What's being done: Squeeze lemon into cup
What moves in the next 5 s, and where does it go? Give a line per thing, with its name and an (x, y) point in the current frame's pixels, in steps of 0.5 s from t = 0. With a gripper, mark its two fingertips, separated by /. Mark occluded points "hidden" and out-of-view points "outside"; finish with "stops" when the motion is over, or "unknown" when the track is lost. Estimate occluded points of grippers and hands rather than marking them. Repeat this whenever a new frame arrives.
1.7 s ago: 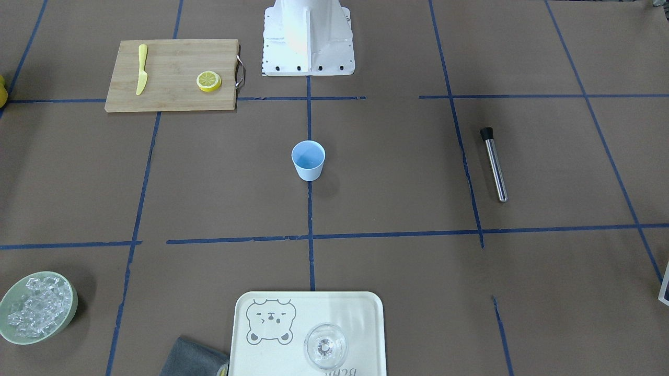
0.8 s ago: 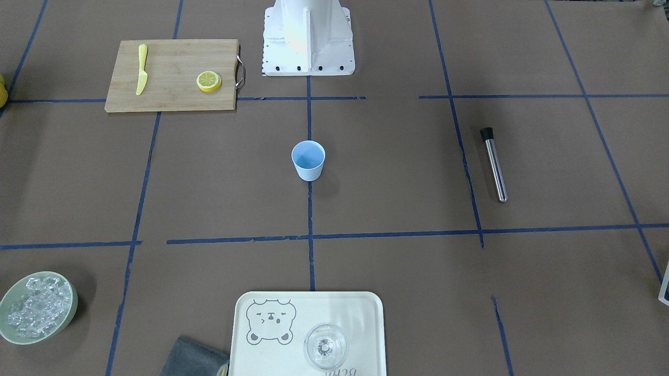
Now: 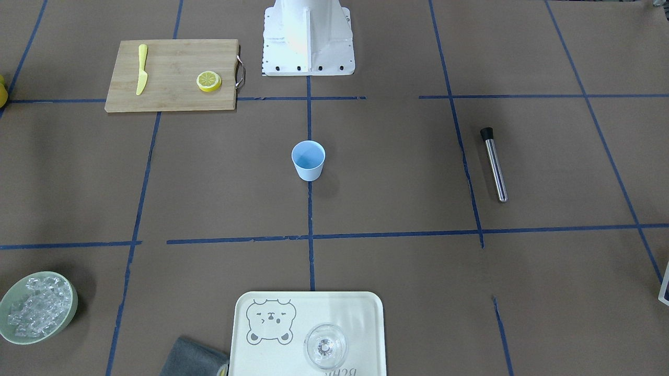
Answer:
robot's left gripper: outside outside/(653, 148) outside/(637, 152) outside/(629, 153) stops
robot's right gripper: outside (78, 151)/(37, 151) (150, 123)/(111, 124) (190, 96)/(152, 97) (214, 81)/(179, 82) (230, 85)/(196, 87) (226, 88)/(192, 89) (226, 86)/(193, 86) stops

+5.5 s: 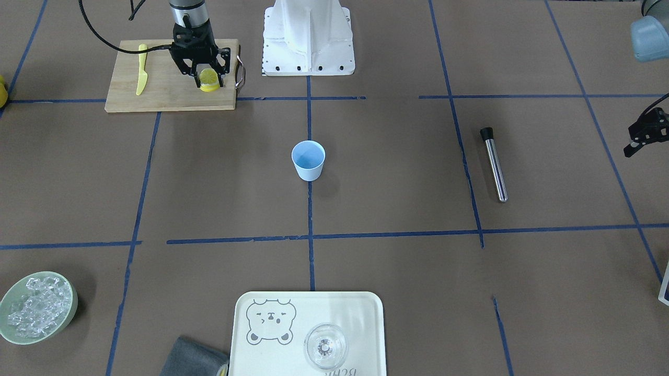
yellow lemon slice: (209, 77) (208, 76) (206, 73) (201, 82) (218, 101) (243, 121) (283, 140) (302, 149) (305, 150) (307, 151) (308, 155)
robot's right gripper: (221, 86)/(201, 86) (220, 86)/(202, 86) (216, 83)/(201, 83) (212, 92)/(198, 92) (220, 109)/(204, 108) (253, 134)/(235, 132) (298, 154)/(280, 152) (315, 159)/(296, 156) (316, 156)/(297, 153) (317, 160)/(299, 157) (321, 161)/(293, 157)

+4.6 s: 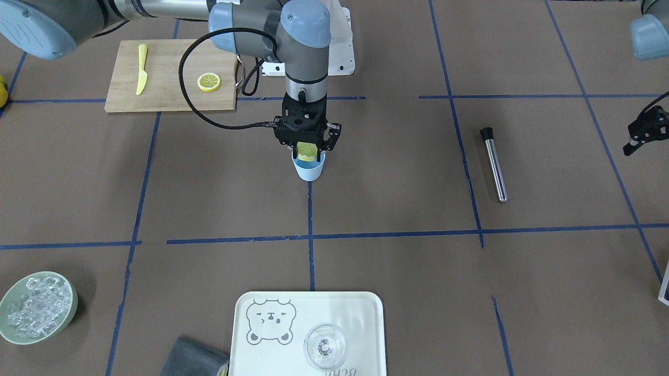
robot's left gripper: outside/(627, 152) outside/(627, 152) (663, 165)/(619, 154) (599, 167)/(560, 158) (567, 162)/(529, 154) (547, 159)/(509, 154) (527, 163)/(493, 158) (518, 167)/(484, 161) (515, 170)/(482, 165) (517, 171)/(483, 167) (511, 171)/(487, 168)
robot's right gripper: (317, 161)/(298, 158) (323, 160)/(292, 157) (320, 158)/(281, 153) (233, 171)/(188, 171) (119, 188)/(68, 193) (34, 178)/outside (13, 172)/outside stops

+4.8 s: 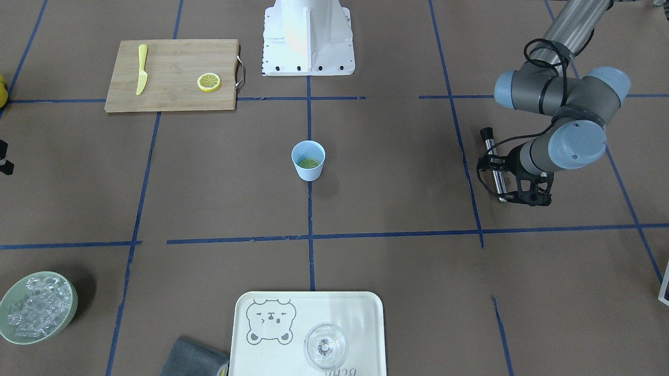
steel muddler with black tip: (494, 164) (507, 170) (519, 176) (524, 180) (498, 178) (473, 176) (447, 174) (418, 169) (377, 142) (352, 126) (337, 121)
robot's left gripper: (517, 171)/(484, 167) (508, 171)/(488, 169) (507, 173)/(497, 172) (540, 188)/(528, 187) (547, 196)/(532, 197) (506, 178)/(490, 178) (455, 178)/(439, 176) (411, 165)/(395, 159) (380, 143)/(364, 136) (354, 126)/(339, 119) (339, 130)/(326, 125)
robot's right gripper: (9, 172)/outside (9, 172)/outside (9, 172)/outside (9, 172)/outside (8, 174)/outside (9, 175)/outside (8, 176)/outside outside outside outside outside

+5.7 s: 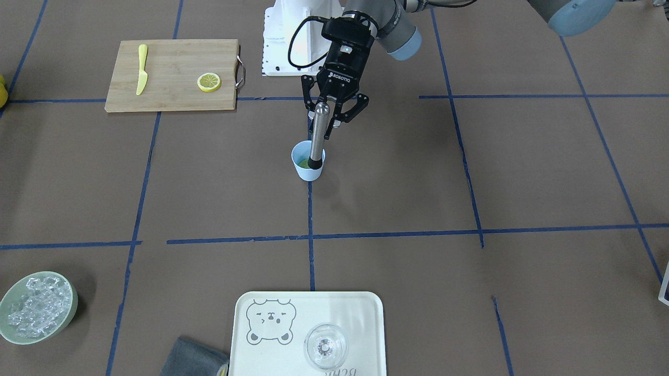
steel muddler with black tip: (318, 136) (312, 135) (311, 138) (311, 142) (310, 143) (310, 144) (304, 128) (300, 108) (314, 103) (367, 117) (416, 130)
robot's left gripper: (324, 138)/(312, 134) (319, 136)/(306, 131) (316, 139)/(304, 135) (316, 145)/(305, 141) (315, 145)/(303, 141) (315, 146)/(304, 142) (308, 134)/(297, 129) (301, 106)/(290, 99) (316, 106)/(306, 97) (367, 120)/(358, 110) (431, 141)/(419, 134)

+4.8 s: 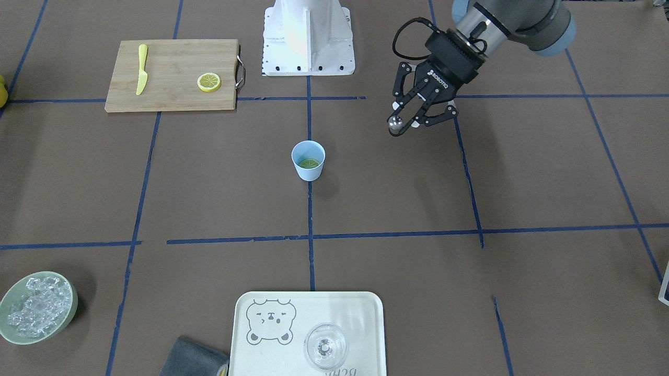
steel muddler with black tip: (395, 125) (439, 135) (483, 145) (509, 152) (517, 157) (524, 161) (522, 162) (518, 164) stops
robot's left gripper: (400, 132)/(390, 123) (462, 151)/(450, 145) (503, 154)/(491, 154) (517, 155)/(506, 156) (528, 155)/(516, 154) (531, 165)/(519, 165) (527, 168)/(516, 168) (525, 167)/(514, 167) (530, 169)/(507, 170) (535, 172)/(499, 173) (543, 189)/(503, 189)

